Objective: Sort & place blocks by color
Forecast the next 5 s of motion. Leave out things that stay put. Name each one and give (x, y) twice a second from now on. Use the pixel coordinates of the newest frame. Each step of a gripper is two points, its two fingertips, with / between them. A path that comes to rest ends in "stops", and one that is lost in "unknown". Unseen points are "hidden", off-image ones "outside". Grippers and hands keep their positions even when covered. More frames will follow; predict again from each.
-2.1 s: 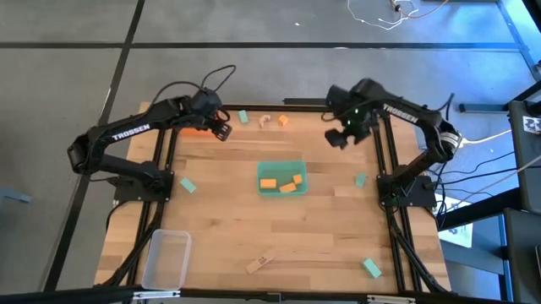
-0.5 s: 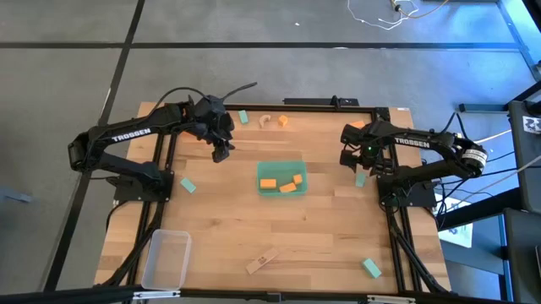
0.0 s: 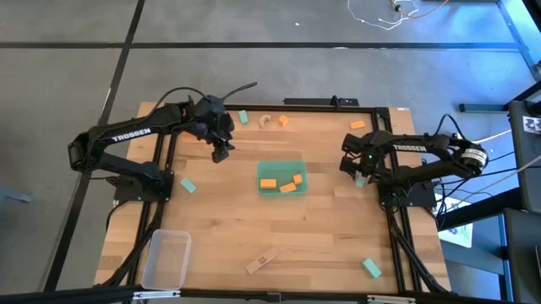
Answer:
teal rectangular block: (360, 180) (360, 180) (358, 177) (326, 161) (308, 148) (301, 136) (294, 124) (294, 122) stops
robot's left gripper: (233, 139)/(235, 148) (233, 139)/(234, 148) (233, 139)/(234, 148) (233, 137)/(233, 147) (250, 133)/(248, 143) (259, 135)/(257, 147) (265, 129)/(266, 141) (277, 120)/(279, 132) (281, 120)/(284, 132) stops
robot's right gripper: (354, 179)/(367, 183) (354, 179)/(367, 182) (352, 178)/(358, 179) (314, 162)/(318, 161) (305, 159)/(306, 156) (295, 156)/(294, 151) (286, 130)/(286, 125) (286, 122)/(286, 118) stops

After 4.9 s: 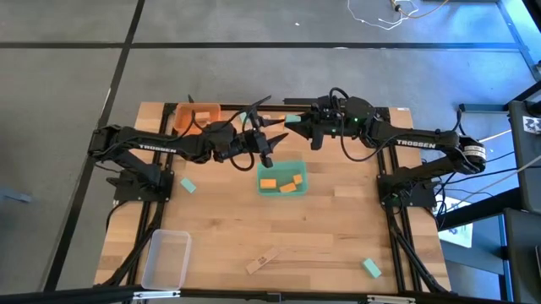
robot's left gripper: (285, 121)/(288, 132) (280, 117)/(284, 128) (279, 118)/(283, 129) (279, 119)/(283, 130) (280, 120)/(283, 130) (280, 120)/(283, 130) (283, 124)/(286, 136) (285, 127)/(287, 138) (279, 122)/(281, 132) (274, 125)/(275, 134) (276, 131)/(274, 139)
robot's right gripper: (284, 124)/(285, 119) (284, 124)/(285, 120) (284, 126)/(284, 122) (285, 130)/(284, 126) (285, 131)/(284, 126) (285, 131)/(284, 126) (285, 133)/(284, 128) (286, 131)/(285, 126) (289, 133)/(287, 128) stops

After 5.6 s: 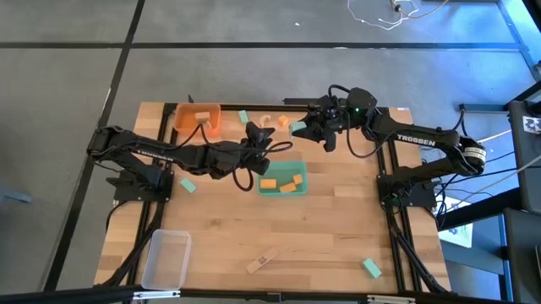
robot's left gripper: (275, 129)/(273, 137) (275, 128)/(273, 137) (277, 130)/(274, 139) (279, 132)/(276, 141) (284, 140)/(282, 151) (282, 121)/(284, 134) (289, 125)/(291, 138) (291, 121)/(293, 135) (291, 120)/(294, 134) (293, 123)/(295, 136) (295, 126)/(296, 135)

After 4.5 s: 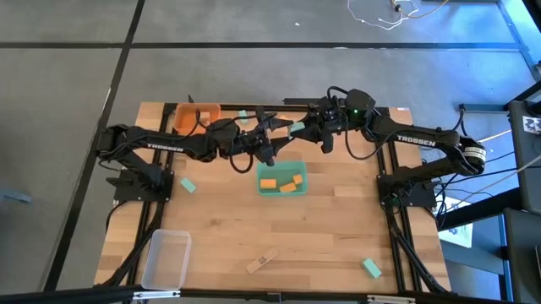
teal rectangular block: (297, 127) (297, 127) (296, 127) (295, 126) (286, 124) (272, 125) (264, 145) (234, 182) (197, 219) (173, 242) (168, 246)
robot's left gripper: (293, 123)/(295, 136) (295, 126)/(296, 135) (295, 126)/(296, 135) (293, 122)/(295, 132) (287, 119)/(290, 128) (267, 119)/(272, 128) (265, 137)/(271, 148) (240, 182)/(240, 193) (191, 214)/(194, 224) (169, 241)/(175, 250) (161, 246)/(168, 253)
robot's right gripper: (290, 134)/(288, 129) (290, 134)/(288, 129) (290, 134)/(288, 128) (295, 130)/(292, 123) (314, 112)/(311, 103) (322, 112)/(319, 103) (324, 120)/(319, 111) stops

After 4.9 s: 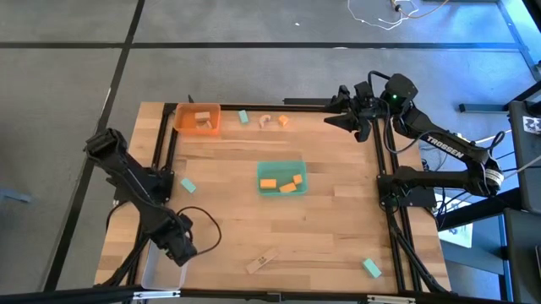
teal rectangular block: (167, 246) (168, 249) (172, 252) (177, 254) stops
robot's left gripper: (163, 246)/(170, 253) (162, 245)/(170, 253) (169, 247)/(177, 255) (170, 252)/(178, 259) (173, 249)/(183, 254) (182, 212)/(192, 216) (189, 188)/(200, 188) (193, 180)/(204, 182) (191, 178)/(201, 183) (190, 180)/(199, 186) (190, 183)/(198, 190)
robot's right gripper: (324, 120)/(319, 110) (324, 120)/(320, 110) (324, 120)/(320, 110) (324, 120)/(320, 110) (324, 120)/(319, 111) (323, 121)/(319, 112) (322, 122)/(318, 113) (325, 130)/(324, 118) (313, 179)/(306, 167) (290, 231)/(283, 219) (279, 258)/(273, 246)

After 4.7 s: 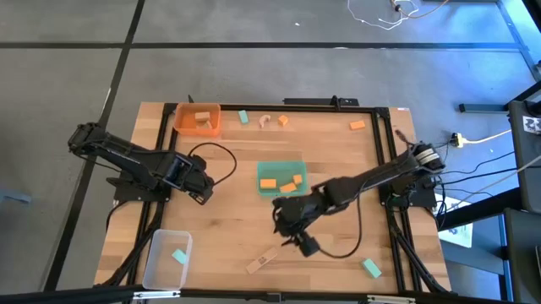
long wooden plank: (261, 261) (261, 261) (261, 261) (261, 260) (256, 253) (246, 233) (242, 201) (243, 173) (237, 151) (233, 147) (233, 146)
robot's left gripper: (190, 181)/(198, 188) (190, 184)/(198, 191) (190, 184)/(198, 191) (191, 184)/(198, 191) (191, 184)/(198, 191) (198, 174)/(201, 185) (203, 173)/(203, 184) (205, 150)/(207, 161) (211, 150)/(211, 159) (222, 145)/(221, 154) (228, 139)/(227, 148)
robot's right gripper: (282, 246)/(275, 234) (277, 262)/(270, 251) (273, 263)/(267, 252) (272, 259)/(266, 249) (268, 255)/(266, 248) (253, 237)/(252, 230) (246, 208)/(246, 200) (256, 178)/(255, 171) (249, 155)/(249, 149) (246, 151)/(244, 145) (246, 151)/(244, 145)

